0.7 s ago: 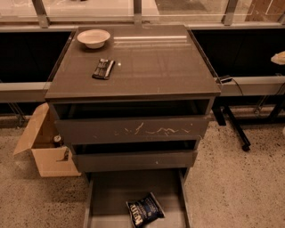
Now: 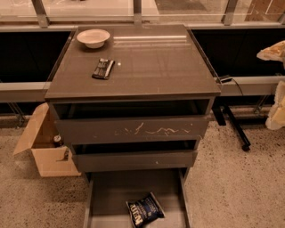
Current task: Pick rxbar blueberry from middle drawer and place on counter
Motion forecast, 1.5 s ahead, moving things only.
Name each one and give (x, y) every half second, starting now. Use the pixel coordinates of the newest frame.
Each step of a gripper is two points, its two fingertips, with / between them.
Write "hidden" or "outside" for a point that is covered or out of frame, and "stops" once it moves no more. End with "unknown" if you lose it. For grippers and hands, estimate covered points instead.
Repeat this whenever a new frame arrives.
robot gripper: (258, 56)/(271, 126) (242, 52)/(250, 118) (232, 52)/(238, 117) (226, 53)/(232, 118)

